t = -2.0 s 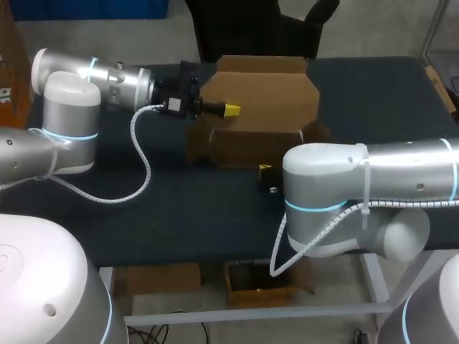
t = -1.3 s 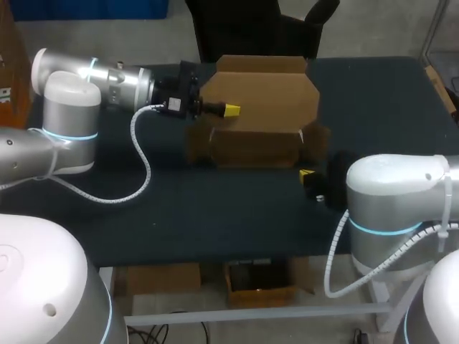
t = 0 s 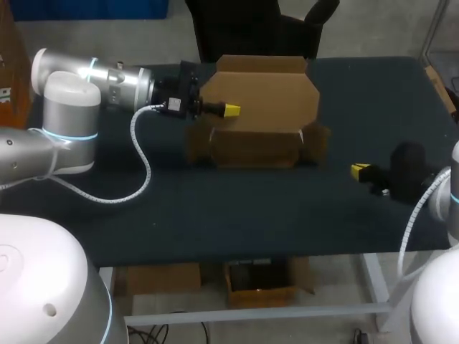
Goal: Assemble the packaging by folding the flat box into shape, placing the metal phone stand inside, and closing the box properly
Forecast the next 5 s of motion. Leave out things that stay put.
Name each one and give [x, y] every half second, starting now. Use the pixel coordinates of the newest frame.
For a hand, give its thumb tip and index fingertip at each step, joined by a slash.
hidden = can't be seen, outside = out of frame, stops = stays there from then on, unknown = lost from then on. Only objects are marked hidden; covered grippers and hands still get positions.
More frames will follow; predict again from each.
robot's right gripper: [360, 169] [348, 163] [334, 151] [328, 149] [323, 146] [320, 149] [317, 151] [313, 152] [307, 154] [302, 158] [304, 166]

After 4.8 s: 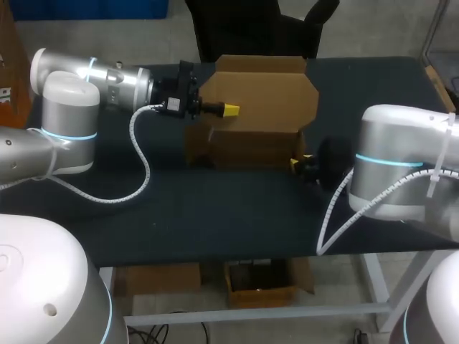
blue and white hockey stick: hidden hidden hidden hidden hidden hidden hidden hidden hidden [113, 270] [146, 205]
robot's right gripper: [302, 161] [303, 170] [291, 166] [286, 168] [302, 177] [331, 180] [340, 171] [335, 160] [324, 153] [314, 152] [313, 153]

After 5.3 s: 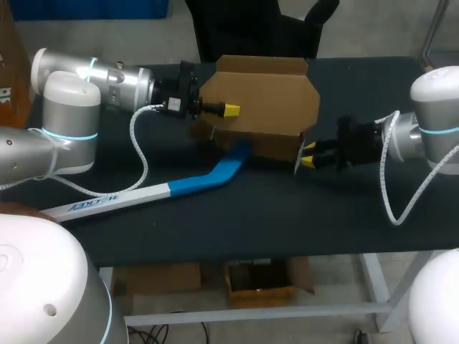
brown cardboard box: [257, 110] [257, 104] [257, 102] [257, 102] [257, 102] [257, 102] [257, 102] [257, 101] [256, 96] [253, 92] [249, 94]
blue and white hockey stick: [146, 192] [115, 146] hidden hidden hidden hidden hidden hidden hidden hidden hidden
human hand: [39, 212]/[58, 222] [34, 180]/[46, 189] outside outside outside outside outside outside outside outside outside
robot's left gripper: [233, 108] [233, 109] [233, 109] [233, 109] [233, 109] [233, 109] [233, 109] [233, 109] [232, 106] [229, 91] [223, 82]
robot's right gripper: [308, 154] [301, 154] [301, 157] [310, 166] [325, 172] [337, 176] [347, 176] stops

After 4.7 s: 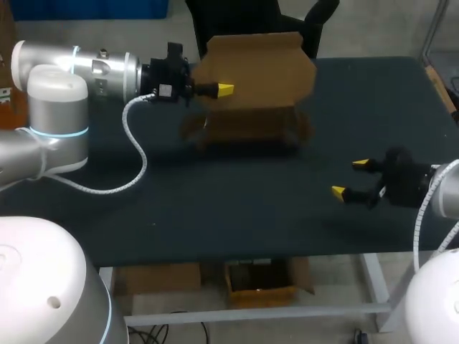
brown cardboard box: [250, 92] [248, 96] [251, 99] [253, 106] [255, 112] [257, 115] [257, 116] [256, 115] [256, 114] [255, 118] [255, 120]
robot's left gripper: [226, 86] [223, 80] [225, 82] [226, 88] [229, 92] [232, 93] [233, 94] [232, 93] [232, 92] [231, 96] [232, 98]
robot's right gripper: [350, 177] [350, 177] [350, 177] [348, 177] [357, 177] [364, 179] stops

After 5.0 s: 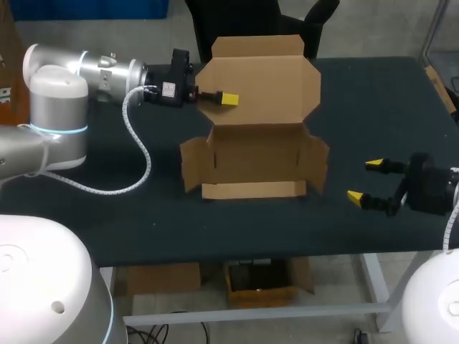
robot's right gripper: [364, 179] [364, 179] [364, 179] [364, 179] [357, 182] [328, 191] [305, 194] [287, 193] [269, 194] [260, 193] [259, 193]

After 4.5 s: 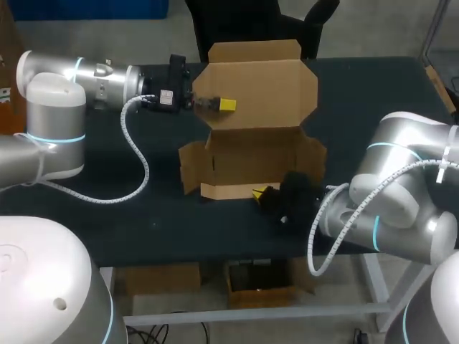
brown cardboard box: [253, 123] [253, 123] [253, 123] [254, 124] [255, 130] [256, 136] [256, 140] stops
robot's left gripper: [229, 103] [229, 103] [229, 103] [229, 103] [232, 113] [231, 125] [232, 133] [231, 137] stops

